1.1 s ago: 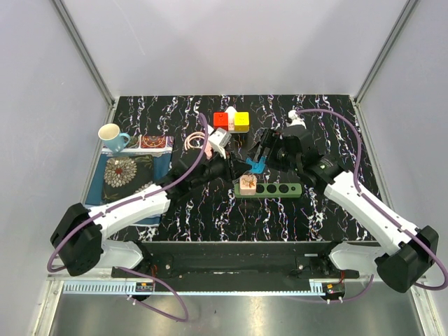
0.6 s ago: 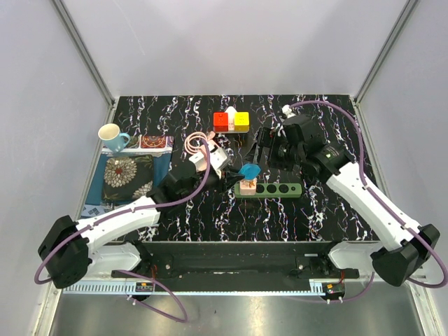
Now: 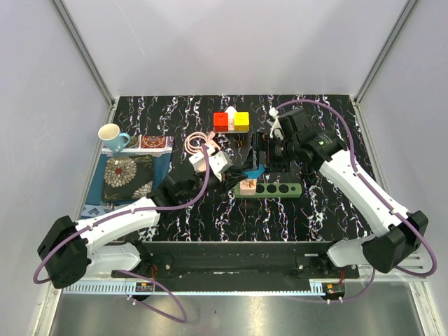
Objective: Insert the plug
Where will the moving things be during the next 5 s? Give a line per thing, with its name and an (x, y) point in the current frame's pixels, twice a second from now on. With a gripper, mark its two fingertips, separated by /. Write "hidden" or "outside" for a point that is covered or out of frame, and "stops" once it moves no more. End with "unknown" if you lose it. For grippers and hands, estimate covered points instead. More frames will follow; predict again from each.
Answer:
blue plug adapter: (254, 171) (255, 174) (264, 170) (272, 173) (280, 175) (287, 178) (287, 179) (288, 179) (287, 180) stops
robot's left gripper: (246, 171)/(247, 174) (247, 174)/(248, 176) (232, 164)/(244, 182) (185, 154)/(207, 167) (161, 161)/(185, 167) (157, 161)/(182, 166) stops
robot's right gripper: (243, 169)/(263, 170) (246, 172)/(261, 172) (255, 169)/(271, 168) (275, 173)/(293, 170) (282, 178)/(298, 177) (279, 177)/(295, 176) (279, 178)/(295, 178) (280, 178)/(297, 177) (279, 179)/(296, 178) (278, 179)/(294, 177) (277, 182)/(293, 181)

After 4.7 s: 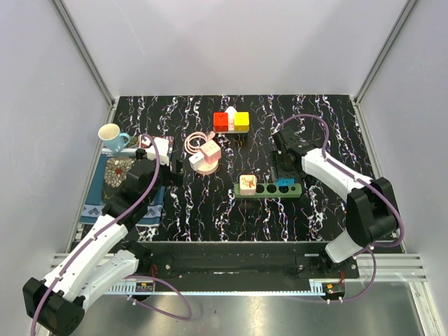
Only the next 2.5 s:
robot's left gripper: (157, 161)/(182, 166) (157, 161)/(182, 166) (156, 160)/(181, 166) (146, 161)/(172, 161) (87, 161)/(115, 151) (58, 175)/(88, 164)
robot's right gripper: (276, 180)/(293, 177) (277, 181)/(294, 181) (274, 181)/(295, 181) (289, 133)/(314, 140) (345, 121)/(372, 136) (345, 128)/(373, 142)

